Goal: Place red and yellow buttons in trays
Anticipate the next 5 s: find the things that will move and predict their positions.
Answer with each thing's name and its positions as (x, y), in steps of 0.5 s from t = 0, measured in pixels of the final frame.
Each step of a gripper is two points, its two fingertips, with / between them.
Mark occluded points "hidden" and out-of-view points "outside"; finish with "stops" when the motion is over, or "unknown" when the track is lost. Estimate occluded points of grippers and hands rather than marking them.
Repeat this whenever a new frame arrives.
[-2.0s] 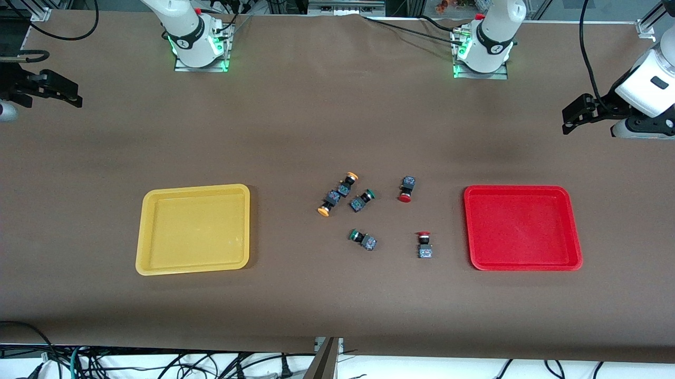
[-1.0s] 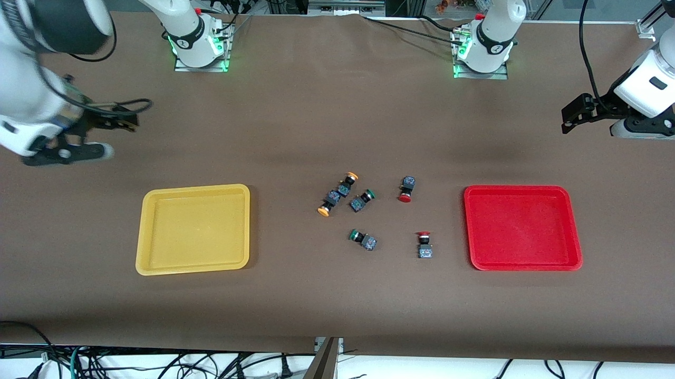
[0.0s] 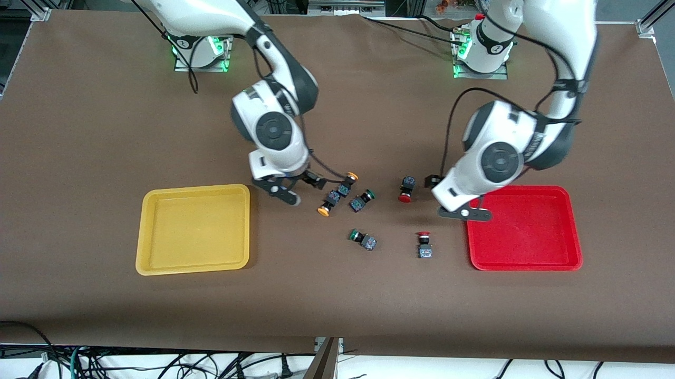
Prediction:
yellow push button: (347, 184) (347, 184) (347, 184) (347, 184) (347, 184) (346, 184) (320, 183) (248, 186) hidden hidden hidden
red push button: (406, 189) (406, 189) (406, 189) (405, 189) (415, 192) hidden hidden (493, 215) hidden hidden hidden
robot's left gripper: (431, 186)/(462, 189) (401, 174)/(428, 177) (391, 179)/(417, 184) (392, 182)/(413, 187) (405, 186)/(416, 188) (464, 191)/(477, 192) (490, 206)/(502, 209) (486, 215)/(512, 222) (449, 238)/(482, 245) (404, 245)/(432, 250) (414, 250)/(443, 255)
robot's right gripper: (290, 170)/(316, 185) (322, 171)/(345, 186) (325, 177)/(347, 192) (327, 178)/(348, 192) (330, 179)/(350, 192) (336, 183)/(345, 189) (312, 182)/(323, 188) (218, 200)/(231, 202) (164, 219)/(175, 219) (162, 223)/(181, 223) (197, 209)/(226, 213)

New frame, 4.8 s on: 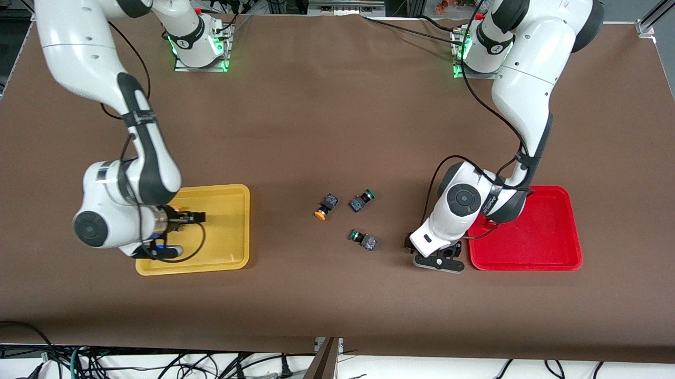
yellow push button: (326, 207) (326, 207) (326, 207) (326, 207) (314, 210) (256, 211) (226, 212) (216, 214) stops
robot's left gripper: (413, 249)/(441, 255) (415, 249)/(442, 255) (421, 252)/(433, 255) (466, 254)/(480, 257) (542, 227)/(555, 234) (532, 223)/(546, 232) (542, 209)/(574, 229) (569, 150)/(612, 161) (578, 153)/(622, 154) (569, 127)/(614, 129) (571, 127)/(615, 130)
robot's right gripper: (172, 216)/(200, 216) (245, 198)/(272, 209) (303, 192)/(325, 208) (319, 193)/(339, 208) (322, 202)/(331, 208) (255, 203)/(267, 207) (205, 206)/(217, 208) (195, 207)/(218, 211) (145, 198)/(177, 199) (98, 161)/(136, 161) (37, 110)/(82, 111)

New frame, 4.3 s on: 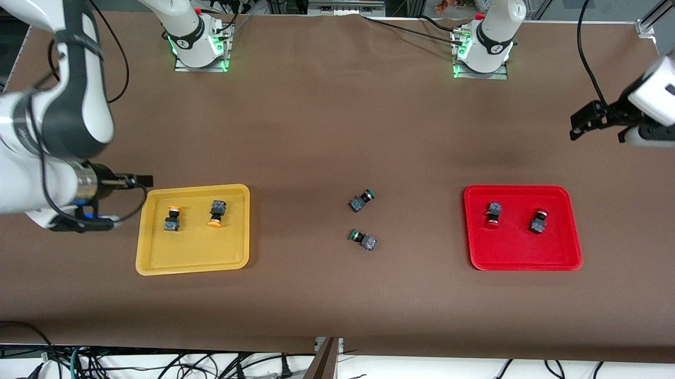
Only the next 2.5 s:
robot's right gripper: (114, 181)/(150, 181) (60, 124)/(103, 125) (31, 93)/(78, 94) (42, 98)/(88, 97) stops

